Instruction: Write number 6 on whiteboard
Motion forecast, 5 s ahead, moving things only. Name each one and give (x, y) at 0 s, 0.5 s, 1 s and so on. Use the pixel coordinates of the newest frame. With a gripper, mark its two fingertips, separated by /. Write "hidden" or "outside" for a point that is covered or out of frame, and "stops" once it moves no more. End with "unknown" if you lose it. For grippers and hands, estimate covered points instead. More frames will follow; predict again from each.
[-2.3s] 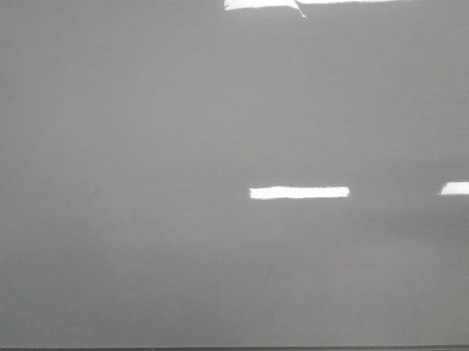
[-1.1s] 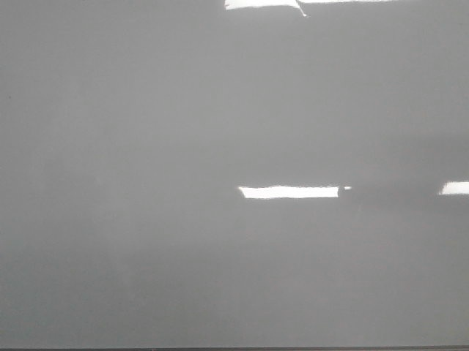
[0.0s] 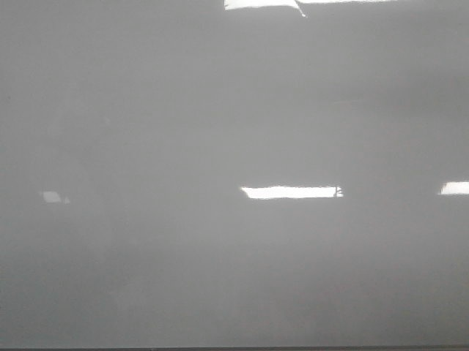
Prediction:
black whiteboard marker with red attachment: hidden hidden hidden hidden hidden hidden hidden hidden (194, 90) (230, 96) (232, 96)
left gripper: outside outside outside outside outside outside (1, 21)/(6, 11) (61, 79)/(71, 66) (150, 158)/(169, 141) (181, 165)/(201, 150) (182, 164)/(202, 148)
right gripper: outside outside outside outside outside outside outside outside (422, 74)/(397, 51) (328, 142)/(294, 115) (308, 123)/(276, 92)

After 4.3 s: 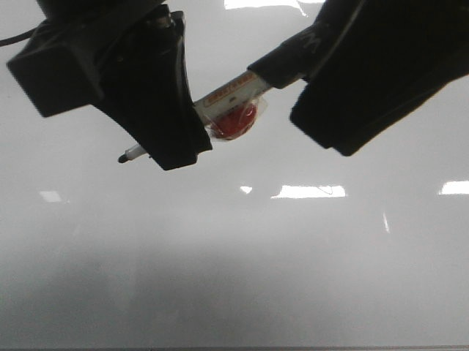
black whiteboard marker with red attachment: (229, 97) (231, 96) (233, 96) (360, 26) (438, 7) (422, 18) (380, 52) (366, 58) (368, 42) (348, 26) (304, 25)
left gripper: (180, 165)/(201, 150) (181, 165)/(202, 149) (182, 164)/(203, 148) (62, 98)/(82, 78) outside outside outside outside outside (63, 9)/(71, 2) (203, 53)/(222, 28)
right gripper: (336, 150)/(300, 123) (315, 130)/(282, 101) (295, 110)/(264, 79) (394, 42)/(365, 15) outside (459, 24)/(450, 8) (413, 60)/(403, 42) outside outside outside outside

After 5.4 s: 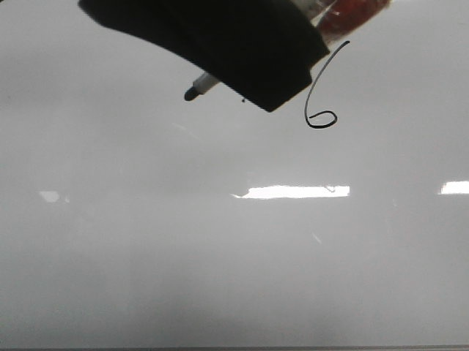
black whiteboard marker with red attachment: (295, 28) (204, 25) (73, 21) hidden hidden hidden hidden hidden hidden hidden hidden
left gripper: (287, 98)/(317, 56) (201, 79)/(226, 45) (79, 56)/(97, 32) outside outside outside outside outside outside outside outside

